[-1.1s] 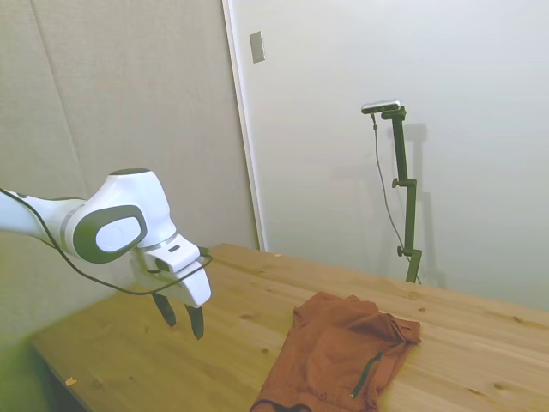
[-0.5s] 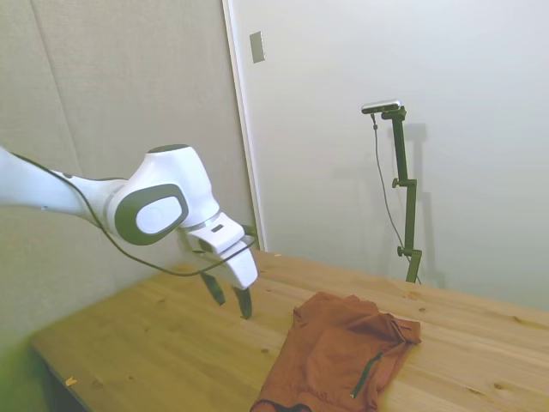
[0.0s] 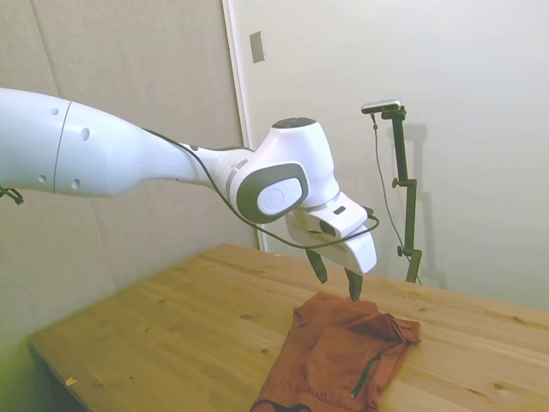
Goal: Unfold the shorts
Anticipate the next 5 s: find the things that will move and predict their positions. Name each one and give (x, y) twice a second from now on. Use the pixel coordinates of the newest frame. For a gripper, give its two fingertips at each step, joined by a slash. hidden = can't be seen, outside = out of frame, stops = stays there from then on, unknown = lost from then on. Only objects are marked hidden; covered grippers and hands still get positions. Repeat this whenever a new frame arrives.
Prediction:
rust-brown shorts: (335, 359) (335, 359) (335, 359) (335, 359) (335, 359) (334, 357) (329, 351) (324, 345) (319, 340) (313, 338) (313, 338)
gripper: (357, 298)/(328, 281) (395, 315)/(367, 292) (422, 334)/(394, 309) (411, 340)/(385, 314) (403, 341)/(387, 325) (397, 333)/(391, 328) (371, 303)/(371, 303) (296, 265)/(296, 265) (256, 267)/(256, 267) (255, 282)/(255, 282) (266, 258)/(260, 258)

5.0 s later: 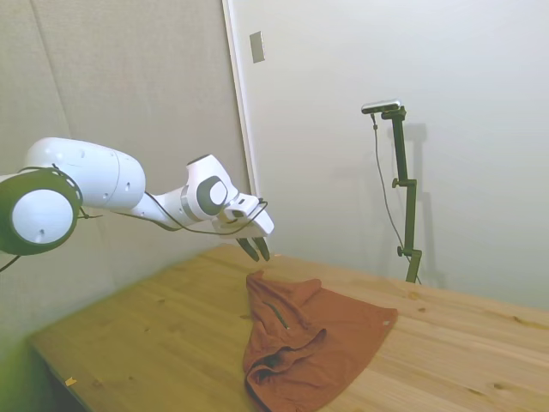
rust-brown shorts: (313, 338) (313, 338) (313, 338) (313, 338) (313, 338) (313, 338) (313, 339) (312, 341) (300, 342) (284, 342) (281, 342)
gripper: (266, 258)/(260, 258) (302, 260)/(280, 260) (334, 312)/(299, 308) (345, 330)/(310, 325) (338, 332)/(305, 326) (331, 335)/(307, 331) (324, 335)/(314, 333) (308, 322)/(307, 322) (215, 311)/(215, 311) (173, 337)/(173, 337) (176, 336)/(170, 337)

